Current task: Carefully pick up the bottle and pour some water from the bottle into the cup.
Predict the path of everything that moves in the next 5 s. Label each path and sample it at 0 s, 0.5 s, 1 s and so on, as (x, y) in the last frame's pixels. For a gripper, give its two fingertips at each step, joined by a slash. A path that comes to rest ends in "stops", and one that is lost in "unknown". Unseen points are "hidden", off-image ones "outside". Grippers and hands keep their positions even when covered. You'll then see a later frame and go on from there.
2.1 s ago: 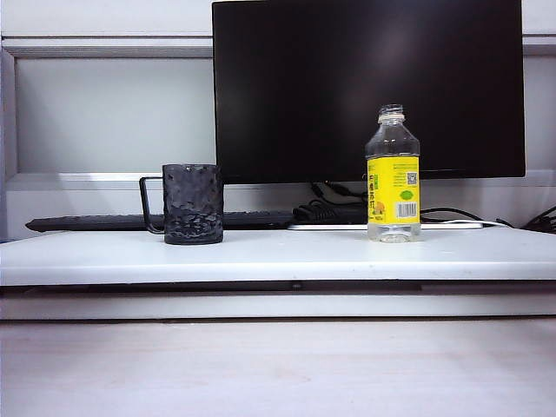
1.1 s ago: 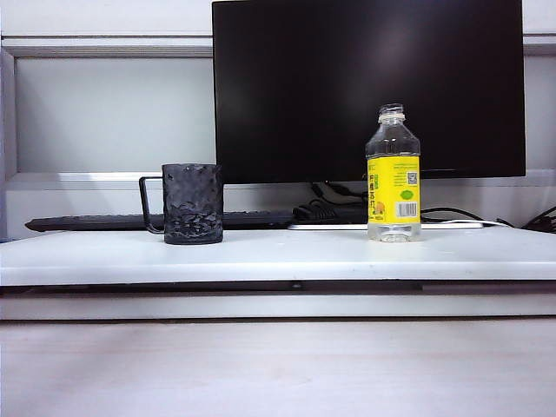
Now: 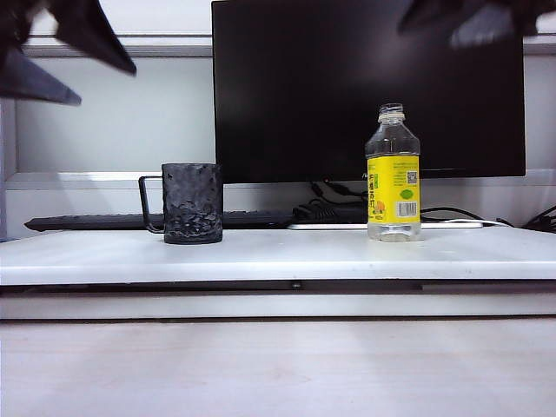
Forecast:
clear bottle with yellow label: (393, 175) (393, 175) (393, 175) (393, 175) (393, 175) (388, 166) (326, 82) (282, 97) (263, 109) (249, 134) (246, 138)
robot's left gripper: (77, 97)/(131, 66) (100, 79)/(155, 52) (124, 101)/(177, 77) (135, 148)/(187, 130) (135, 148)/(186, 132) (133, 148)/(185, 133) (131, 151)/(184, 136) (135, 150)/(187, 136) (137, 160)/(189, 146) (150, 148)/(200, 127) (152, 153)/(202, 130)
robot's right gripper: (400, 26)/(452, 40) (389, 133)/(440, 142) (385, 157)/(436, 164) (372, 168)/(421, 173) (373, 175)/(412, 178) (381, 169)/(397, 171) (323, 61)/(338, 60) (274, 104)/(287, 98) (258, 112)/(269, 102) (242, 145)/(249, 131) (241, 142)/(246, 127)

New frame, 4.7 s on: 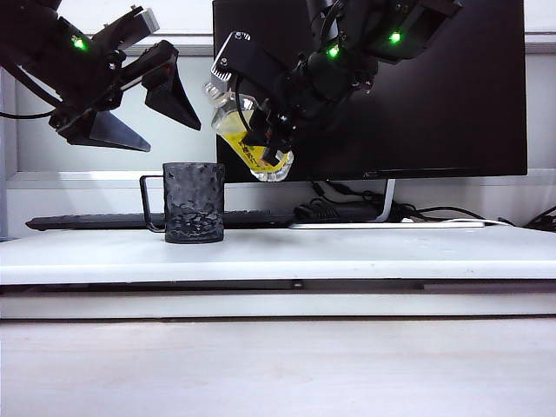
clear bottle with yellow label: (248, 136) (244, 139) (240, 143) (241, 143) (243, 140) (245, 135) (247, 133) (248, 132) (248, 132) (243, 133) (244, 123)
robot's left gripper: (150, 149)/(200, 127) (149, 161)/(200, 138) (166, 163)/(214, 135) (163, 165)/(212, 137) (159, 168)/(208, 144) (157, 168)/(206, 145) stops
robot's right gripper: (243, 141)/(250, 127) (241, 136)/(245, 120) (235, 156)/(239, 140) (236, 152)/(237, 135) (239, 153)/(239, 135) (240, 152)/(239, 135) (240, 148)/(238, 130) (243, 148)/(240, 130) (243, 148)/(239, 130) (241, 147)/(241, 130) (235, 141)/(246, 131)

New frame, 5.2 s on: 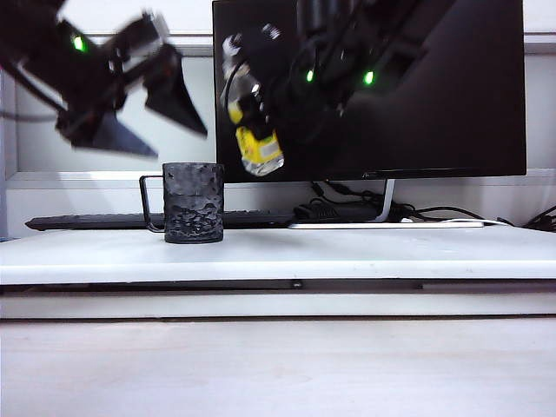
clear bottle with yellow label: (249, 115) (303, 80) (375, 128) (385, 169) (384, 173) (376, 174) stops
robot's left gripper: (158, 156)/(207, 133) (157, 111)/(205, 86) (163, 85)/(208, 54) (189, 81)/(235, 46) (191, 82)/(238, 47) (190, 88)/(237, 52) (189, 91)/(236, 55) (187, 85)/(234, 49) (158, 31)/outside outside outside
robot's right gripper: (244, 123)/(258, 118) (293, 78)/(309, 78) (366, 132)/(383, 130) (376, 181)/(394, 181) (372, 185)/(391, 187) (363, 187)/(387, 189) (350, 203)/(407, 205) (350, 194)/(412, 198) (372, 105)/(438, 112) outside outside

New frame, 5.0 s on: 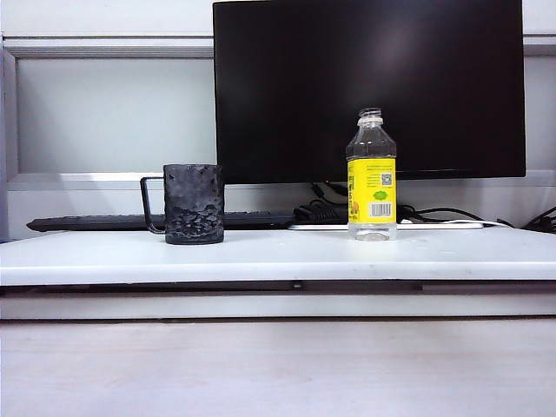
robot's left gripper: outside outside outside/(24, 124) outside outside outside outside outside outside stops
robot's right gripper: outside outside (491, 122)/outside (552, 241)/(554, 241) (554, 248)/outside outside outside outside outside outside outside

